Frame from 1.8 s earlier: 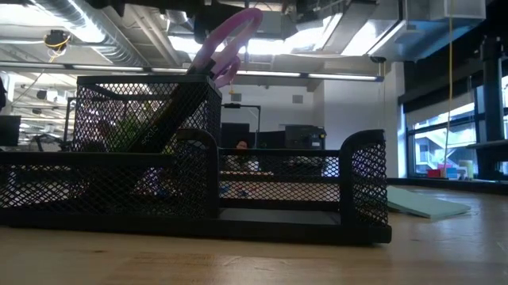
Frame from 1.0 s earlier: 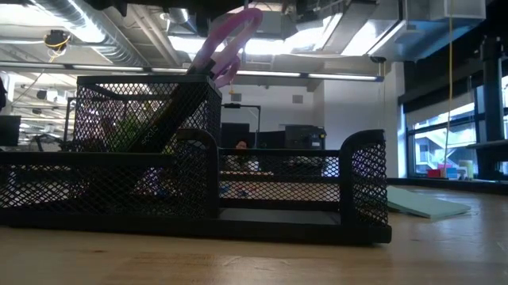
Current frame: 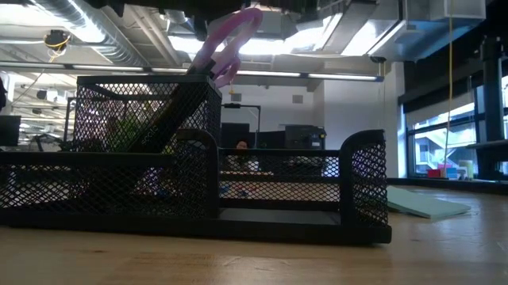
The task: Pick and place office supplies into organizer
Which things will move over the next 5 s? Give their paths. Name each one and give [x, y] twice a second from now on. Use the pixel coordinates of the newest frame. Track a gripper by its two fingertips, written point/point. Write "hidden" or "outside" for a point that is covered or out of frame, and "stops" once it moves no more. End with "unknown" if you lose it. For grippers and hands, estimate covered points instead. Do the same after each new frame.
light blue pen: [243, 9] [190, 2] [168, 9] [172, 35] [175, 60] [165, 81] [162, 87] hidden hidden hidden hidden
robot's left gripper: [249, 0]/outside outside outside [224, 5]/[223, 4] [219, 26]/[219, 25] [208, 48]/[208, 47] [206, 52]/[205, 50] [208, 54]/[205, 48] [209, 37]/[204, 25] outside [223, 15]/[223, 6]
robot's right gripper: outside [272, 10]/[282, 34] [272, 9]/[283, 36] [274, 4]/[284, 33] [274, 3]/[285, 33] [274, 3]/[285, 33] [274, 3]/[285, 33] [274, 3]/[285, 33] [276, 7]/[287, 35] [296, 52]/[313, 72] [298, 121]/[305, 123]

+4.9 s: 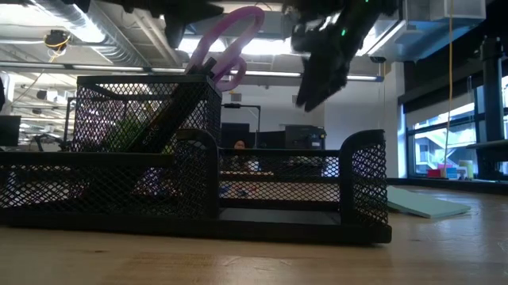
robot's left gripper: [223, 11]/[223, 2] [223, 23]/[224, 15] [222, 28]/[223, 20] [222, 30]/[222, 22] [222, 30]/[222, 22] [222, 30]/[222, 22] [222, 30]/[222, 22] [222, 30]/[222, 22] [220, 35]/[221, 28] [215, 43]/[215, 35] [215, 43]/[215, 36]
robot's right gripper: [297, 105]/[306, 109] [296, 164]/[298, 160] [293, 189]/[293, 184] [296, 193]/[296, 191] [296, 192]/[296, 192] [292, 191]/[292, 190] [281, 187]/[281, 186] [282, 188]/[281, 186] [283, 180]/[282, 180] [273, 166]/[273, 166] [252, 143]/[250, 144]

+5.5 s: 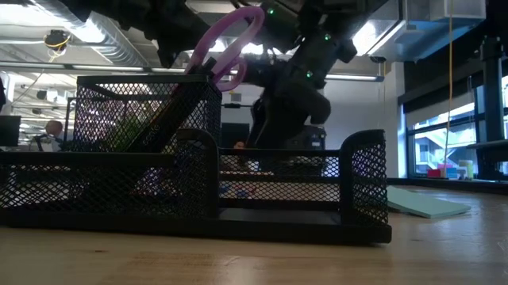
pink-handled scissors: [191, 97] [191, 97] [191, 97] [191, 97] [191, 97] [191, 97] [191, 97] [191, 97] [191, 97] [196, 97] [208, 97]
black mesh desk organizer: [187, 171] [187, 171] [187, 171] [187, 171] [187, 171] [187, 171] [187, 171] [187, 171] [187, 171] [193, 171] [212, 171]
pink binder clip: [251, 191] [251, 191] [251, 191] [255, 190] [258, 189] [261, 169] [240, 78] hidden hidden hidden hidden
robot's left gripper: [215, 44]/[214, 37] [214, 44]/[214, 37] [214, 44]/[214, 37] [215, 44]/[214, 37] [215, 44]/[214, 37] [215, 44]/[214, 36] [209, 36]/[208, 28] [125, 41]/[119, 29] [106, 41]/[98, 29] stops
robot's right gripper: [251, 154]/[244, 152] [250, 177]/[243, 172] [251, 194]/[245, 188] [252, 199]/[248, 195] [254, 200]/[252, 198] [263, 162]/[262, 160] [231, 63]/[232, 65] outside outside outside outside

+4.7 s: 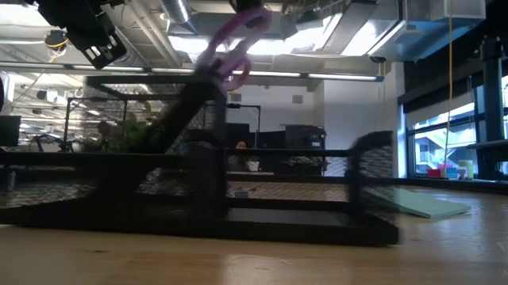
pink-handled scissors: [199, 97] [214, 97] stops
black mesh desk organizer: [197, 171] [222, 172] [222, 172] [222, 172] [222, 172] [222, 172] [224, 171] stops
pink binder clip: hidden hidden hidden hidden hidden [199, 97] [195, 142] [191, 186] [189, 204] stops
robot's right gripper: outside outside outside [181, 32]/[191, 43] [189, 82]/[198, 87] [186, 84]/[199, 91] [186, 84]/[200, 91] [180, 80]/[205, 94] [235, 6]/[252, 49] [451, 3]/[432, 26] [393, 75]/[378, 84]

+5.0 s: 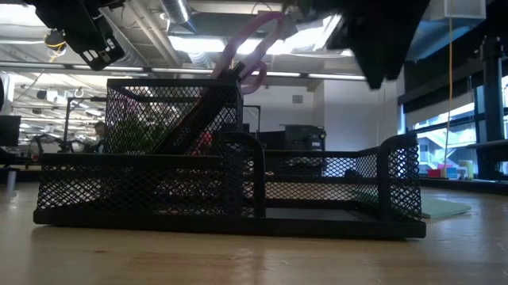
light green sticky note pad: [414, 202] [414, 202] [414, 202] [414, 202] [414, 202] [414, 203] [404, 201] [391, 196] [388, 194] [387, 192] [395, 194]
robot's left gripper: [101, 47]/[93, 36] [132, 66]/[128, 59] [137, 69]/[135, 63] [141, 65]/[140, 58] stops
robot's right gripper: [393, 75]/[378, 84] [445, 138]/[417, 149] [414, 161]/[390, 165] [393, 158]/[356, 162] [404, 156]/[355, 161] [408, 196]/[358, 195] [404, 208]/[363, 203] [397, 208]/[372, 205] [393, 203]/[371, 201] [390, 194]/[368, 193] [394, 193]/[373, 192]

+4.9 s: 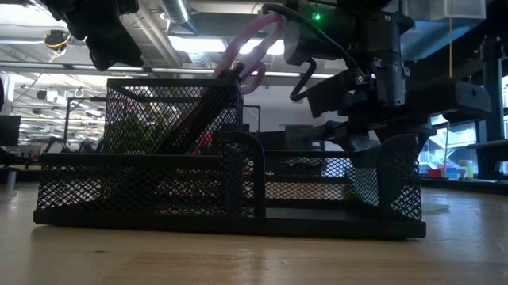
light green sticky note pad: [390, 192] [415, 203] [415, 203] [415, 203] [415, 203] [415, 203] [418, 203] [425, 203] [437, 204] [441, 205] [453, 207]
robot's right gripper: [391, 193]/[370, 192] [385, 173]/[364, 174] [383, 178]/[365, 178] [375, 177]/[358, 178] [372, 174]/[356, 177] [384, 175]/[368, 181] [389, 178]/[372, 186] [394, 187]/[379, 193] [384, 190]/[384, 190] [388, 191]/[376, 195] [393, 166]/[372, 176]

